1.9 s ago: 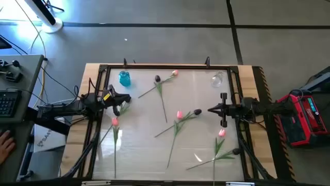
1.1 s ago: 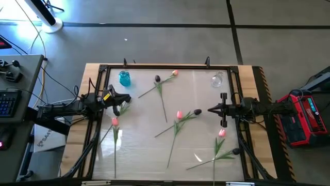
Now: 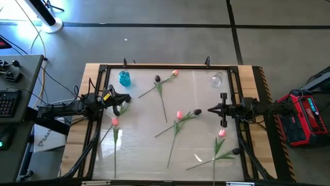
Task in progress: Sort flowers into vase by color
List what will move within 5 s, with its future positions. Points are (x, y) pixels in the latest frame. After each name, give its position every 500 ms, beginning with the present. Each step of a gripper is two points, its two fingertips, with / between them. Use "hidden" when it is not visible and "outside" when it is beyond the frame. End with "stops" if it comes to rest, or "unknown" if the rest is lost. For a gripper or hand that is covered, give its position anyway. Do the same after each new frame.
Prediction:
robot's left gripper: (130, 96)/(130, 96) (130, 95)/(130, 95) (129, 95)/(129, 95) (129, 93)/(129, 93) (129, 92)/(129, 92) (136, 88)/(136, 88) (148, 86)/(148, 87) (145, 91)/(146, 92) (139, 100)/(140, 102) (137, 102)/(139, 103) (138, 104)/(139, 105)
robot's right gripper: (208, 110)/(208, 110) (208, 110)/(208, 110) (208, 110)/(208, 110) (212, 103)/(212, 103) (217, 84)/(217, 84) (213, 90)/(213, 90) (210, 82)/(210, 82) (188, 85)/(188, 85) (171, 93)/(174, 92) (163, 93)/(168, 92) (163, 92)/(168, 91)

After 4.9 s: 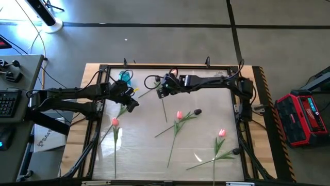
black tulip: (160, 95) (160, 95) (160, 95) (161, 95) (161, 95) (160, 91) (162, 80) (165, 59) (164, 62) (179, 60) (193, 59)
robot's left gripper: (138, 103)/(139, 105) (138, 105)/(139, 106) (137, 104)/(139, 105) (137, 103)/(139, 105) (138, 104)/(139, 105) (141, 103)/(142, 105) (147, 99)/(148, 101) (152, 87)/(152, 90) (171, 79)/(171, 84) (188, 75)/(188, 82) (193, 78)/(193, 81)
robot's right gripper: (162, 91)/(167, 90) (164, 93)/(168, 92) (160, 96)/(164, 94) (161, 97)/(163, 96) (161, 101)/(162, 100) (161, 97)/(161, 97) (165, 84)/(165, 84) (168, 67)/(168, 67) (170, 72)/(170, 72) (183, 68)/(183, 68) (194, 72)/(194, 72)

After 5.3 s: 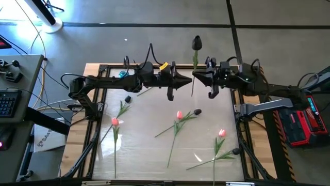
black tulip: (195, 60) (195, 62) (193, 65) (196, 68) (197, 72) (198, 73) (220, 64) (228, 58) (234, 54) (231, 51) (231, 50)
robot's left gripper: (193, 80)/(193, 80) (193, 77)/(193, 83) (196, 86)/(196, 89) (194, 90)/(194, 90) (193, 92)/(193, 92) (192, 88)/(192, 89) (191, 85)/(191, 89) (190, 83)/(191, 86) (190, 83)/(191, 86) (191, 87)/(192, 90) (190, 88)/(191, 91)
robot's right gripper: (193, 72)/(193, 72) (192, 74)/(192, 74) (190, 76)/(190, 76) (194, 80)/(194, 76) (191, 81)/(191, 76) (193, 79)/(193, 79) (215, 68)/(215, 68) (227, 62)/(227, 62) (232, 56)/(232, 56) (229, 53)/(229, 53) (229, 53)/(229, 53)

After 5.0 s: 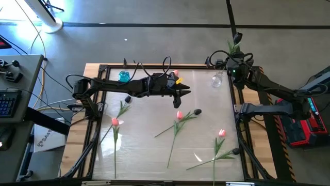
black tulip: (231, 50) (223, 63) (214, 75) (208, 85) (208, 85) (208, 85) (208, 85) (207, 85) (206, 86) (203, 86) (200, 81)
robot's left gripper: (190, 88)/(191, 91) (190, 88)/(191, 91) (189, 89)/(190, 92) (189, 89)/(190, 92) (188, 89)/(189, 92) (181, 92)/(182, 95) (175, 91)/(176, 94) (168, 97)/(168, 100) (167, 98)/(168, 100) (168, 98)/(168, 101) (170, 98)/(171, 101)
robot's right gripper: (229, 53)/(229, 53) (227, 54)/(231, 53) (227, 54)/(228, 54) (227, 54)/(227, 54) (210, 63)/(210, 63) (201, 85)/(201, 85) (205, 93)/(205, 93) (205, 91)/(206, 91) (203, 92)/(206, 92) (203, 93)/(203, 93) (199, 85)/(199, 85)

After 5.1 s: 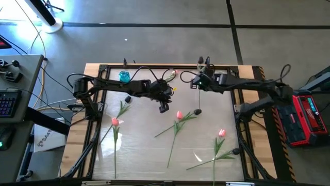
black tulip: (200, 79) (192, 76) (188, 72) (186, 68) (183, 67) (180, 67) (182, 74) (185, 81) (193, 80) (212, 72) (227, 62)
robot's left gripper: (171, 99)/(172, 102) (176, 105)/(176, 108) (184, 96)/(185, 99) (187, 85)/(187, 90) (189, 80)/(189, 86) (190, 82)/(190, 84) (190, 91)/(190, 91) (189, 100)/(189, 100) (187, 97)/(187, 98) (183, 93)/(183, 95) (181, 91)/(181, 93)
robot's right gripper: (199, 84)/(199, 84) (191, 84)/(191, 84) (193, 77)/(193, 77) (187, 76)/(187, 76) (183, 75)/(183, 75) (183, 76)/(183, 76) (182, 81)/(183, 78) (183, 87)/(183, 87) (191, 86)/(191, 86) (210, 73)/(210, 73) (231, 60)/(231, 60)

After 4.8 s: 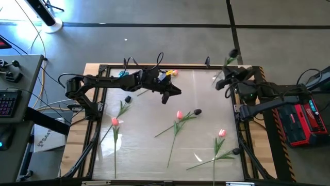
black tulip: (226, 64) (230, 60) (234, 56) (228, 59) (221, 67) (222, 69) (220, 70) stops
pink tulip: (160, 83) (160, 83) (160, 83) (160, 83) (160, 83) (160, 83) (160, 83) (160, 83) (161, 82) (166, 80) (177, 71)
robot's left gripper: (181, 91)/(181, 93) (180, 88)/(180, 89) (179, 87)/(179, 89) (175, 88)/(176, 89) (170, 83)/(172, 84) (163, 82)/(166, 85) (162, 81)/(165, 84) (160, 82)/(162, 84) (162, 83)/(162, 83) (166, 81)/(166, 81) (175, 74)/(175, 74)
robot's right gripper: (224, 65)/(224, 65) (237, 57)/(237, 57) (231, 56)/(231, 56) (225, 59)/(227, 59) (222, 62)/(228, 62) (225, 65)/(230, 66) (224, 67)/(229, 68) (221, 65)/(226, 65) (218, 64)/(223, 64) (210, 61)/(213, 59) (191, 78)/(192, 74)

